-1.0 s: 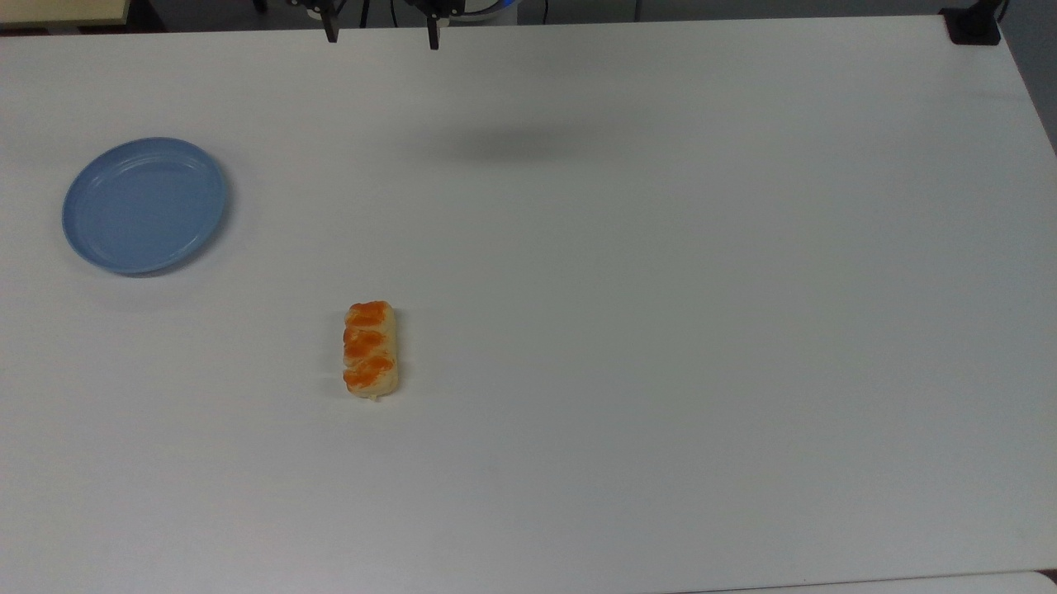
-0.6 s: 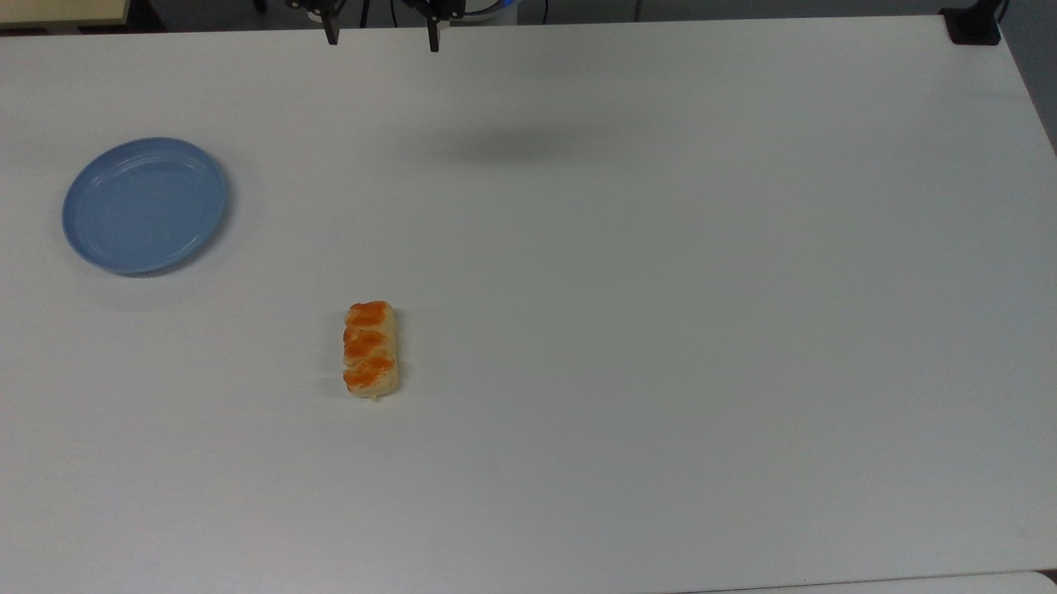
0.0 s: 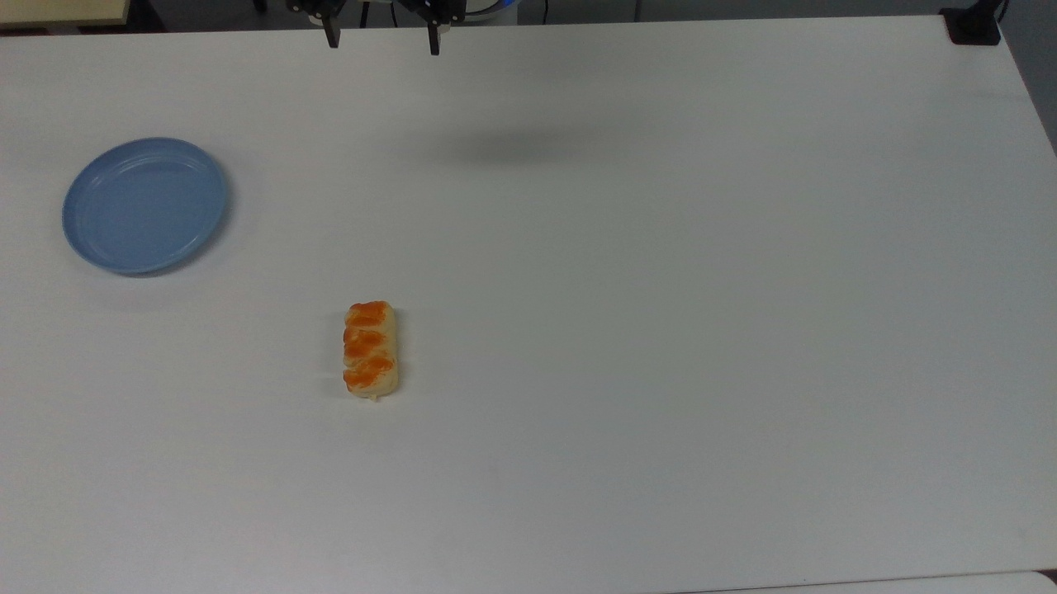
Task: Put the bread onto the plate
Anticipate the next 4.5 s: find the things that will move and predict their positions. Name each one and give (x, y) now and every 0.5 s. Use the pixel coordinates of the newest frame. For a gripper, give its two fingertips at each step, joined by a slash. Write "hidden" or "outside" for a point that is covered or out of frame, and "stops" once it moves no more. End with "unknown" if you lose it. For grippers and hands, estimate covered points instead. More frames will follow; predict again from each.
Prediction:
golden bread loaf: (370, 350) (370, 350) (370, 350) (370, 350) (370, 350) (368, 351) (308, 329) (165, 226) (134, 197) (137, 209)
black two-finger gripper: (334, 46)/(434, 54) (338, 113)/(438, 121) (345, 240)/(436, 247) (299, 313)/(385, 323) (319, 341)/(395, 349) (344, 351)/(388, 358) (288, 325)/(320, 331) (146, 218)/(179, 226) (112, 190)/(151, 193) (85, 210)/(166, 206)

